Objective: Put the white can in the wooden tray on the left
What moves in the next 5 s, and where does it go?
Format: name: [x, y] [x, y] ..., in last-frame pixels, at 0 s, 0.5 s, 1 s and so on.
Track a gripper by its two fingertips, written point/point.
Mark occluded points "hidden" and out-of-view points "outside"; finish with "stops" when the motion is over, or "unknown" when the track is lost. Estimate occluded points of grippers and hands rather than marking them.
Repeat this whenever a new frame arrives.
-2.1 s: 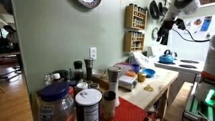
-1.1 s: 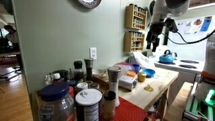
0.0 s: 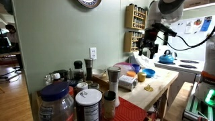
white rectangular can: [128, 83] [128, 83] [128, 83] [128, 83] [128, 83] [128, 83] [128, 83] [127, 83] [126, 82] [122, 81] [122, 80]
gripper: [150, 59]/[140, 56] [143, 69]/[131, 64] [143, 69]/[130, 64] [140, 71]/[128, 66] [138, 75]/[127, 69] [139, 80]/[127, 74] [138, 82]/[128, 76] [138, 82]/[128, 76] [134, 80]/[125, 73] [129, 76]/[121, 69] [129, 75]/[121, 68]

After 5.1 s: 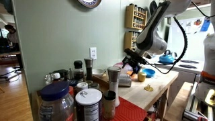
white rectangular can: [123, 80] [123, 80] [123, 80] [123, 80] [123, 80] [123, 80] [123, 80] [122, 81] [122, 80] [125, 79] [128, 79]
gripper: [131, 76]/[123, 69] [139, 80]/[130, 74] [138, 82]/[131, 76] [133, 79]/[127, 74] [133, 78]/[128, 73] [132, 79]/[128, 74] [132, 80]/[128, 76] [130, 81]/[127, 78] [130, 79]/[128, 76] [134, 74]/[130, 72] [136, 71]/[131, 69]

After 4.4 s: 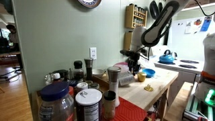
white rectangular can: [125, 79] [127, 79] [130, 79] [131, 79] [131, 80] stops
gripper: [133, 76]/[130, 73] [136, 71]/[131, 69] [136, 71]/[130, 69] [136, 70]/[130, 68] [135, 70]/[129, 68] [133, 70]/[126, 68] [131, 65]/[122, 64] [131, 60]/[120, 60] [131, 61]/[119, 61] [131, 63]/[120, 64] [135, 68]/[124, 70]

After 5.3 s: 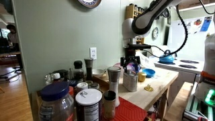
white rectangular can: [130, 81] [130, 81] [129, 81] [121, 73] [112, 70] [107, 74] [103, 79] [100, 82] stops
gripper: [136, 71]/[126, 73] [134, 75]/[125, 76] [132, 76]/[125, 77] [125, 66]/[118, 67] [115, 64]/[108, 64] [107, 68]/[100, 69] [105, 71]/[98, 73] [105, 70]/[96, 73] [105, 59]/[95, 60] [115, 47]/[106, 47] [123, 44]/[116, 44]

